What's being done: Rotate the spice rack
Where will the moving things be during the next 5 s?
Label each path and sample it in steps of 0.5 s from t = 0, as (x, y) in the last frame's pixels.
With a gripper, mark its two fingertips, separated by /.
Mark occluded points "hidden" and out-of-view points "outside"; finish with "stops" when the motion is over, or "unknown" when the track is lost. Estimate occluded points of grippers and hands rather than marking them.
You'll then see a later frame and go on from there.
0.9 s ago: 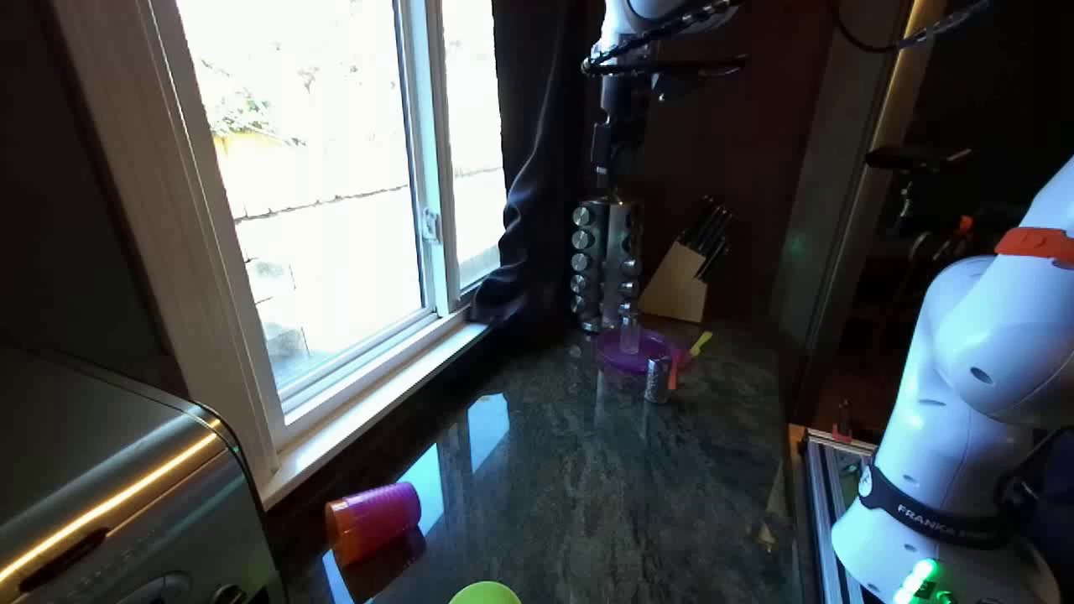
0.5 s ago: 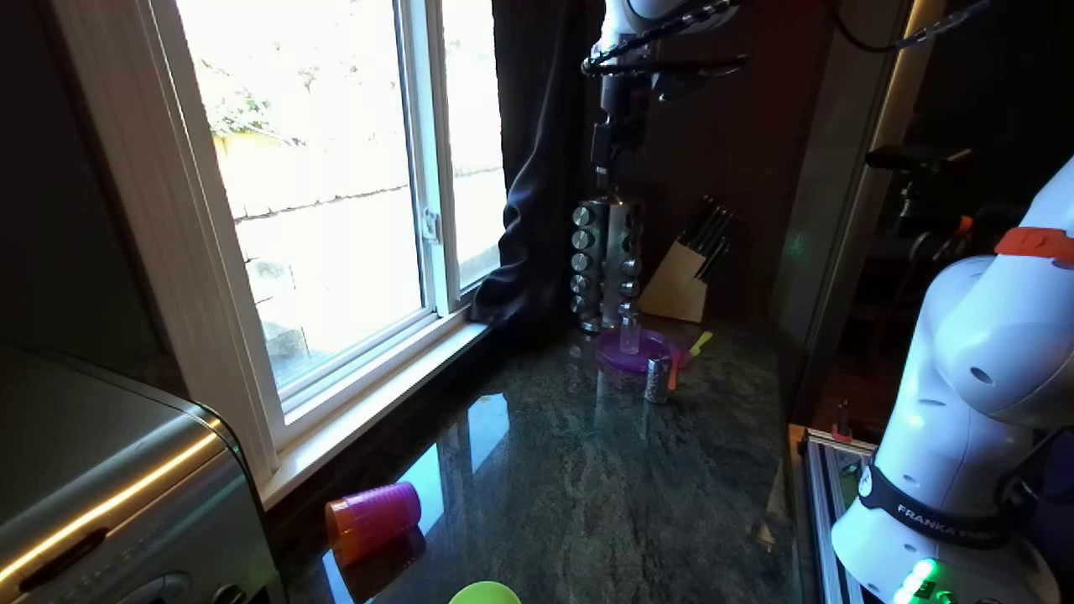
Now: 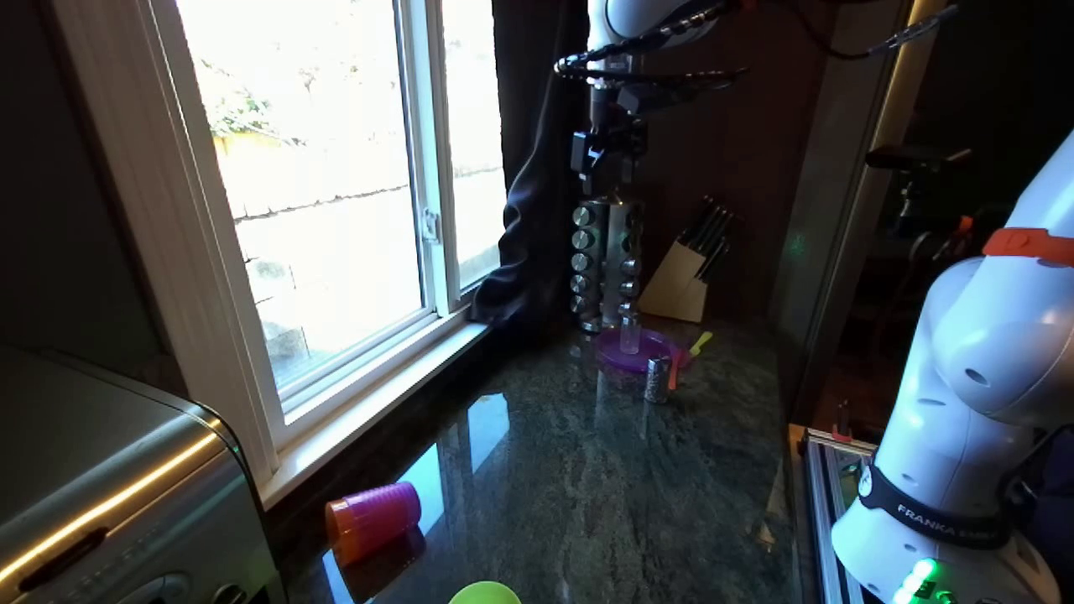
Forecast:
gripper: (626, 181)/(592, 194) (616, 195)/(573, 205) (624, 184)/(581, 188) (628, 180)/(585, 183) (635, 177)/(594, 181) (647, 167)/(609, 171) (632, 176)/(603, 177) (617, 184)/(609, 184) stops

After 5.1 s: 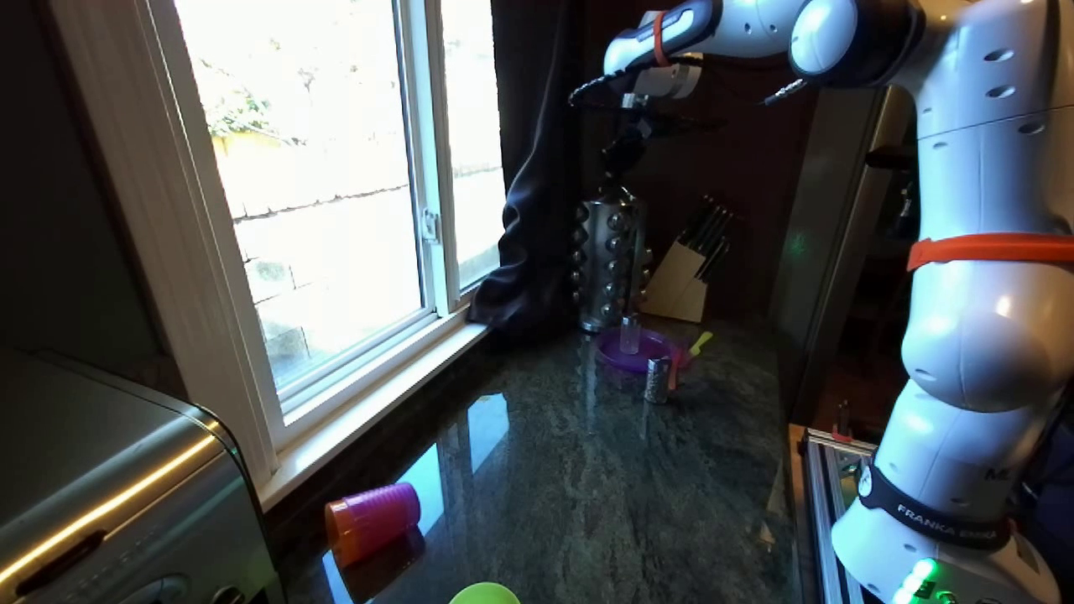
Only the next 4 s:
gripper: (616, 185)/(611, 186) (615, 185)/(610, 186) (614, 185)/(611, 187) (615, 186)/(614, 187) (617, 186)/(619, 188) (619, 188)/(623, 189) (608, 184)/(620, 188) (606, 154)/(610, 166) (605, 153)/(595, 165)

